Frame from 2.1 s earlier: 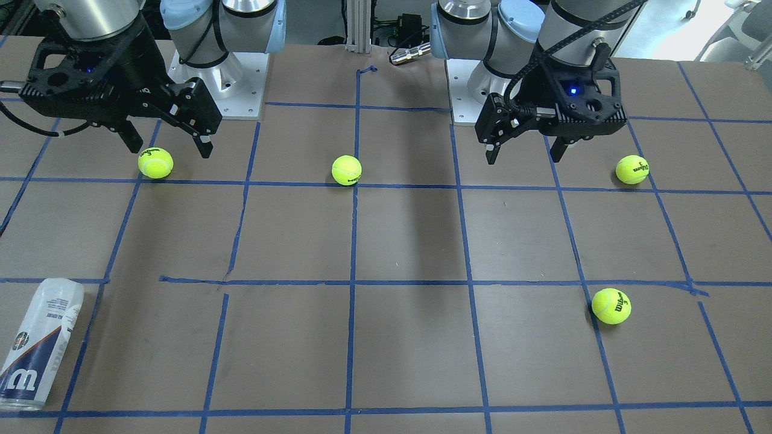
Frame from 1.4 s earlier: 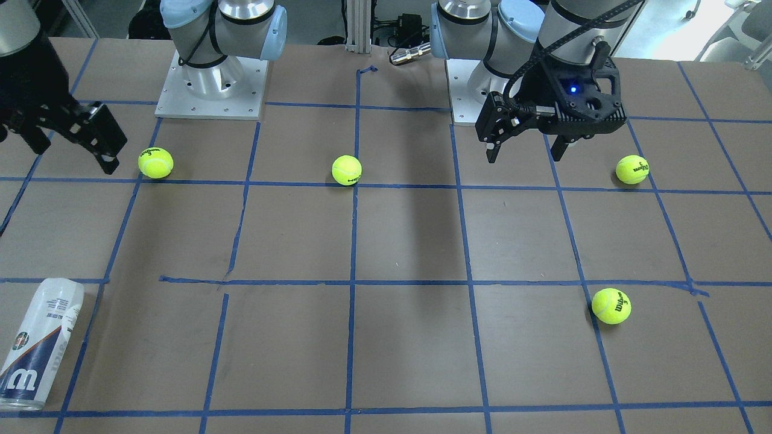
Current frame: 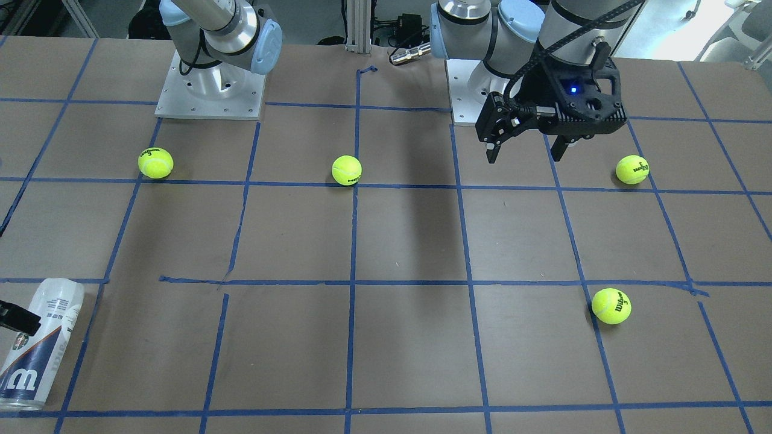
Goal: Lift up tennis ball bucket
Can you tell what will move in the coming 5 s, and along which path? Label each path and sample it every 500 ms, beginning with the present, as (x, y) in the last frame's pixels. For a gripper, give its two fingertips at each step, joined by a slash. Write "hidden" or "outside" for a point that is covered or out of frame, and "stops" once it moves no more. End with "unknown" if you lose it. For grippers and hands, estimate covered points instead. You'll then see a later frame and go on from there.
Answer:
clear tennis ball can with white and blue label: (40, 344) (42, 344) (43, 344) (43, 344) (42, 345) (74, 350) (129, 360) (227, 344) (315, 324) (358, 300) (384, 288)
robot's right gripper: (38, 339)/outside (63, 350)/(19, 337) (68, 356)/(22, 347) (76, 355)/(29, 350) (75, 353)/(34, 353) (83, 356)/(41, 360) (154, 361)/(111, 374) (261, 343)/(222, 364) (337, 306)/(310, 335) (384, 280)/(370, 311) (394, 278)/(386, 309)

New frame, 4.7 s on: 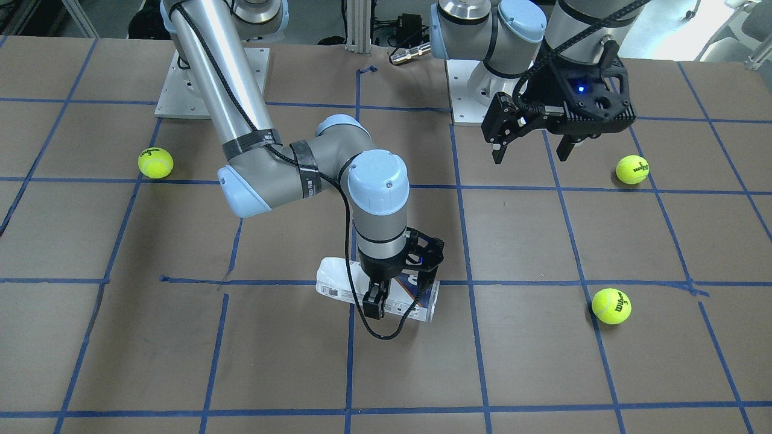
clear tennis ball can with white and blue label: (376, 289) (390, 288) (405, 286) (408, 276) (408, 263) (408, 256) (408, 260) stops
robot's left gripper: (557, 158)/(498, 161) (557, 158)/(498, 161) (556, 158)/(498, 161) (556, 158)/(498, 161) (555, 158)/(497, 161) (555, 159)/(497, 161) (556, 159)/(498, 161) (556, 161)/(498, 163) (548, 180)/(491, 181) (532, 235)/(486, 227) (493, 263)/(459, 253)
robot's right gripper: (389, 280)/(378, 311) (399, 274)/(392, 307) (419, 263)/(412, 301) (425, 252)/(417, 291) (409, 249)/(395, 290) (346, 249)/(316, 290) (263, 246)/(211, 281) (232, 242)/(169, 261) (213, 249)/(146, 255) (206, 213)/(142, 208) (211, 162)/(148, 157)

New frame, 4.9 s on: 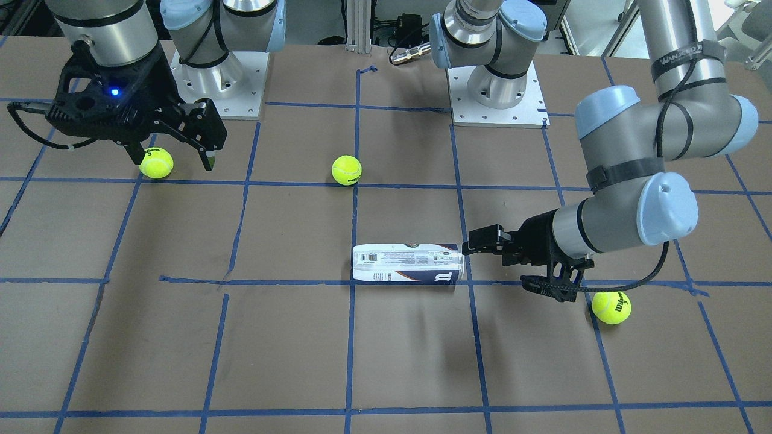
clear tennis ball can with white and blue label: (408, 264) (407, 264) (406, 263) (407, 263) (411, 264) (426, 265) (441, 278) (451, 299) (450, 304) (449, 309) (449, 311)
robot's left gripper: (503, 258)/(466, 248) (479, 266)/(448, 257) (462, 263)/(436, 257) (446, 260)/(441, 259) (439, 258)/(439, 258) (423, 242)/(423, 242) (442, 257)/(442, 257) (440, 286)/(440, 286) (432, 298)/(432, 298) (443, 297)/(416, 306) (463, 262)/(403, 275)
robot's right gripper: (209, 169)/(145, 163) (226, 162)/(165, 161) (229, 163)/(168, 163) (230, 160)/(169, 161) (229, 160)/(168, 161) (229, 160)/(168, 161) (229, 161)/(167, 161) (228, 160)/(167, 160) (227, 160)/(166, 160) (209, 155)/(145, 152) (210, 155)/(146, 152)

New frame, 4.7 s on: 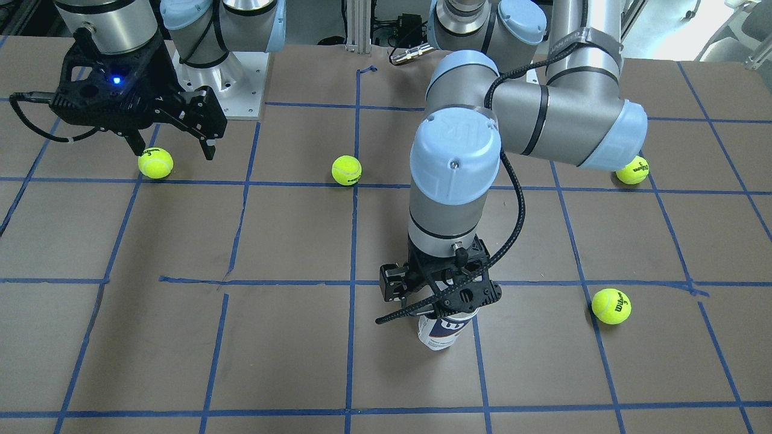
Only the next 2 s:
robot's left gripper: (454, 287)/(407, 300) (467, 232)/(404, 241) (488, 167)/(428, 170) (556, 162)/(493, 160) (557, 164)/(494, 160)

